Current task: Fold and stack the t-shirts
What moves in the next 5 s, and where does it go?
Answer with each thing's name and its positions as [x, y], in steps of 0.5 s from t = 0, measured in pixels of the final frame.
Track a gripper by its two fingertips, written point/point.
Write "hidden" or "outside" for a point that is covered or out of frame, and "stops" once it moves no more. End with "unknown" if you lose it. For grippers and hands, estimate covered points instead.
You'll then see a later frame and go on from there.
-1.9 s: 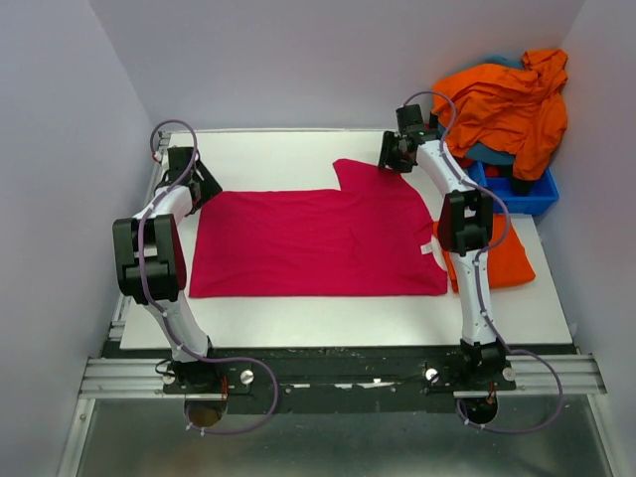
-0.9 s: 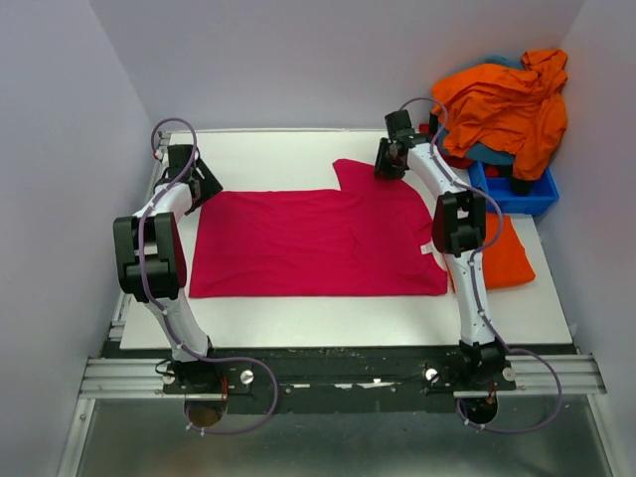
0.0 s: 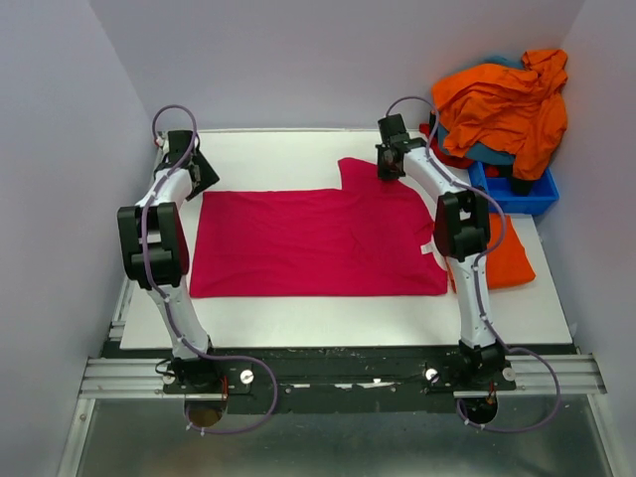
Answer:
crimson t-shirt: [323, 240] [324, 238] [324, 238] [324, 238] [322, 243] [321, 248] [319, 252] [319, 257] stops
robot's left gripper: [196, 193]/[211, 182] [200, 195]/[211, 187] [202, 196]/[207, 192] [204, 197]/[204, 197] [199, 197]/[199, 197] [196, 208]/[196, 208] [193, 213]/[193, 213] [193, 233]/[193, 233] [180, 227]/[195, 214] [249, 214]/[249, 214] [295, 222]/[295, 222]
robot's right gripper: [384, 179]/[384, 179] [383, 170]/[383, 170] [382, 171]/[382, 171] [383, 168]/[383, 168] [389, 174]/[389, 174] [399, 194]/[399, 194] [398, 210]/[398, 210] [403, 240]/[407, 240] [389, 219]/[410, 220] [353, 222]/[353, 222] [337, 227]/[337, 227]

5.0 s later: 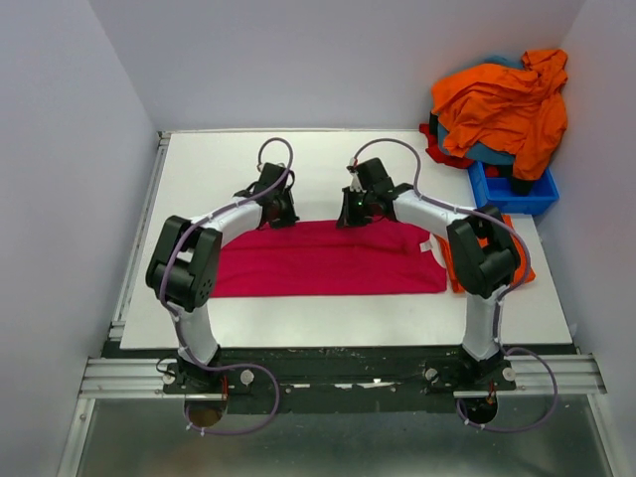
robot's left gripper: [295, 222]/[295, 222] [298, 224]/[298, 224] [298, 225]/[298, 225] [298, 225]/[298, 225] [276, 205]/[276, 205] [234, 253]/[234, 253] [228, 239]/[228, 239] [311, 212]/[311, 212] [340, 214]/[340, 214] [341, 219]/[341, 219] [341, 219]/[341, 219]
robot's right gripper: [337, 227]/[337, 227] [334, 249]/[334, 249] [331, 233]/[331, 233] [335, 257]/[335, 257] [319, 229]/[319, 229] [313, 234]/[313, 234] [317, 232]/[317, 232] [369, 210]/[376, 211] [390, 215]/[399, 215] [399, 219]/[399, 219] [398, 226]/[407, 226]

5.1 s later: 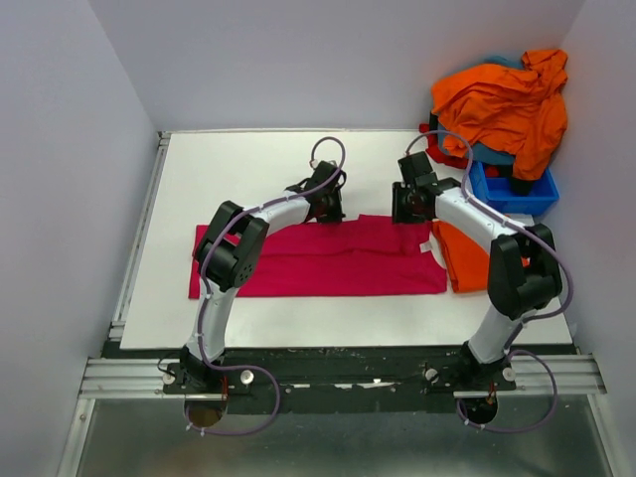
robot's left gripper: [341, 219]/[341, 219] [343, 221]/[343, 221] [342, 222]/[342, 222] [340, 221]/[340, 221] [342, 210]/[342, 210] [363, 217]/[363, 217] [364, 226]/[364, 226] [362, 226]/[362, 226] [362, 225]/[362, 225] [363, 222]/[363, 222] [374, 207]/[374, 207]
robot's right gripper: [395, 221]/[405, 221] [395, 218]/[401, 218] [402, 218]/[402, 218] [383, 266]/[399, 266] [390, 235]/[400, 237] [384, 228]/[384, 228] [371, 245]/[371, 245] [365, 248]/[365, 248] [370, 271]/[370, 271] [377, 268]/[377, 268] [400, 287]/[405, 288]

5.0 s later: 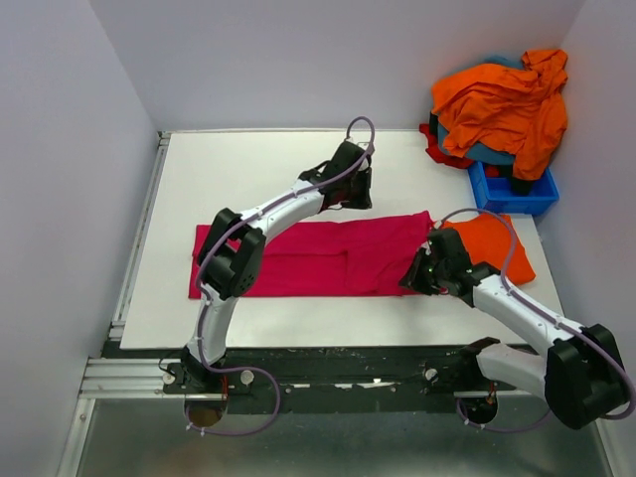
robot's left gripper: [371, 206]/[371, 206] [387, 229]/[387, 229] [387, 229]/[387, 229] [388, 230]/[388, 230] [384, 207]/[384, 207] [314, 224]/[314, 224] [274, 228]/[274, 228] [242, 240]/[242, 240] [233, 239]/[233, 239] [254, 228]/[254, 228] [341, 193]/[352, 194]
robot's right gripper: [400, 284]/[404, 285] [397, 290]/[401, 291] [403, 291]/[403, 291] [405, 300]/[409, 303] [422, 276]/[422, 276] [423, 251]/[423, 251] [417, 221]/[417, 221] [423, 223]/[423, 223] [415, 199]/[415, 199] [418, 205]/[424, 208] [426, 263]/[434, 270]

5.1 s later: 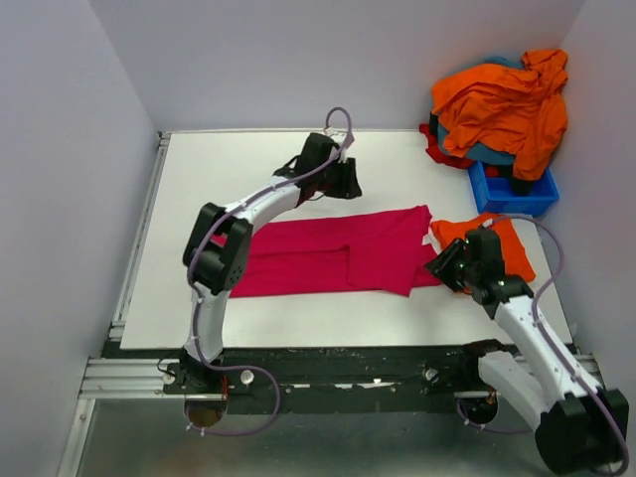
crimson t-shirt: [321, 254] [321, 254] [321, 254] [311, 246] [291, 233] [273, 229] [259, 226] [280, 233] [302, 241] [324, 240] [332, 236]
robot's left gripper: [350, 191]/[361, 193] [377, 203]/[387, 208] [383, 214]/[388, 216] [380, 208]/[380, 208] [295, 165]/[295, 165] [257, 163]/[257, 163] [256, 162]/[256, 162] [256, 162]/[256, 162] [280, 172]/[280, 172] [307, 168]/[307, 168] [310, 147]/[310, 147]
robot's right gripper: [427, 265]/[435, 272] [424, 266]/[432, 273] [421, 268]/[429, 274] [417, 269]/[424, 275] [361, 272]/[370, 277] [278, 275]/[289, 279] [266, 271]/[277, 276] [270, 271]/[270, 271] [316, 279]/[316, 279] [359, 273]/[359, 273] [368, 267]/[372, 268]

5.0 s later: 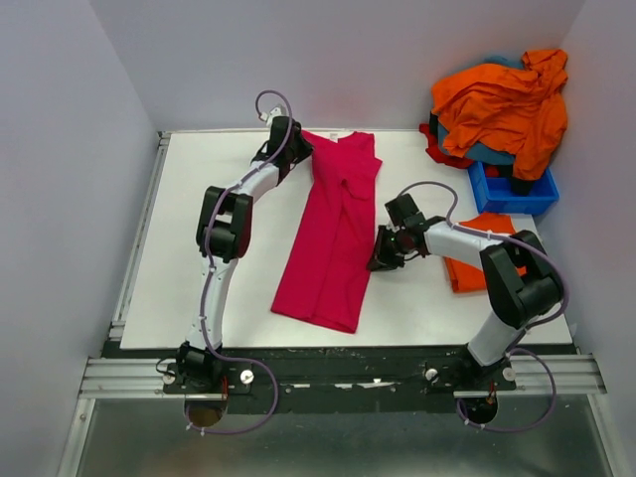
crimson t-shirt: [332, 236] [332, 236] [332, 236] [335, 235] [336, 235] [336, 235] [337, 233] [337, 211] [337, 200] stops
robot's left gripper: [310, 146]/[310, 146] [293, 175]/[312, 165] [276, 222]/[296, 215] [270, 274]/[286, 268] [280, 301]/[293, 297] [293, 316]/[293, 316] [298, 320]/[298, 320] [302, 242]/[302, 242] [303, 211]/[303, 211] [304, 198]/[304, 198] [292, 208]/[315, 198]
robot's right gripper: [369, 267]/[372, 268] [370, 279]/[382, 282] [359, 316]/[370, 317] [357, 327]/[357, 327] [370, 329]/[370, 329] [371, 329]/[371, 329] [378, 325]/[378, 325] [374, 248]/[374, 248] [370, 211]/[370, 211] [374, 209]/[374, 209] [366, 211]/[387, 217]

